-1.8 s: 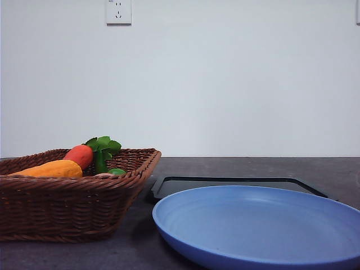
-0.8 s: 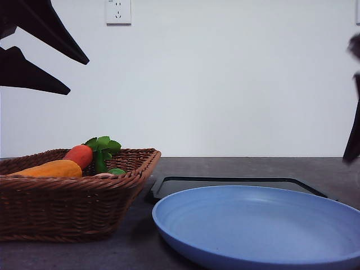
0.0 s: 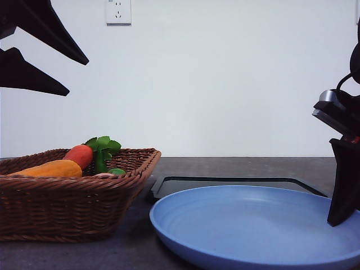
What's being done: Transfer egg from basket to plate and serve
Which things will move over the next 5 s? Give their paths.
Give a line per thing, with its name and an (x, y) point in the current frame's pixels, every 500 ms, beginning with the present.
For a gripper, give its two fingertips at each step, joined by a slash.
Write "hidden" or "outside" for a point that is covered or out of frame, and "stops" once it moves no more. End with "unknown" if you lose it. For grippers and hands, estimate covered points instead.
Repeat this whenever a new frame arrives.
brown egg: (103, 188) (103, 188) (103, 188) (103, 188) (100, 188) (96, 170) (153, 70) (237, 65) (262, 98) (270, 134) (272, 152)
blue plate: (261, 227) (281, 192) (301, 158) (308, 148) (308, 148) (308, 148) (296, 142) (275, 131) (278, 144) (286, 163) (274, 170)
robot's left gripper: (75, 86)/(88, 62) (67, 102)/(89, 73) (87, 156)/(116, 138) (97, 202)/(128, 188) (103, 209)/(121, 202) (99, 203)/(113, 197) (158, 77)/(169, 68) (269, 48)/(286, 35) (287, 120)/(306, 114) (271, 126)/(314, 111) (196, 22)/outside
robot's right gripper: (325, 224)/(325, 224) (341, 191)/(341, 191) outside outside outside outside outside (348, 126)/(348, 126) (354, 133)/(354, 133) outside (336, 191)/(336, 191)

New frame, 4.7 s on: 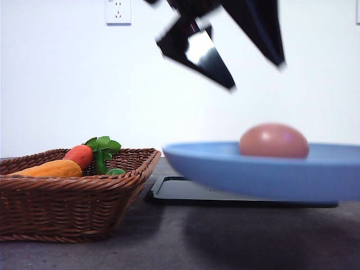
brown egg: (274, 148) (271, 155) (269, 161) (271, 166) (273, 171) (276, 175) (274, 175) (273, 175) (271, 174) (273, 175) (275, 175)
blue plate: (290, 170) (263, 170) (237, 170) (233, 173) (235, 177) (237, 182) stops
robot's left gripper: (258, 86)/(297, 64) outside outside outside outside outside (14, 25)/(14, 25) outside outside outside outside
robot's right gripper: outside (319, 195)/(319, 195) (282, 172)/(282, 172) (281, 184)/(290, 190) (287, 148)/(294, 153) (307, 74)/(307, 74) (323, 37)/(323, 37) (315, 66)/(315, 66) stops

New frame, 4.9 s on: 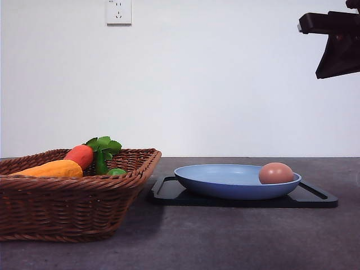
robot's right gripper: (315, 65)/(315, 65) (315, 65)/(315, 65) (315, 65)/(315, 65) (344, 38)/(344, 38) outside outside outside stops

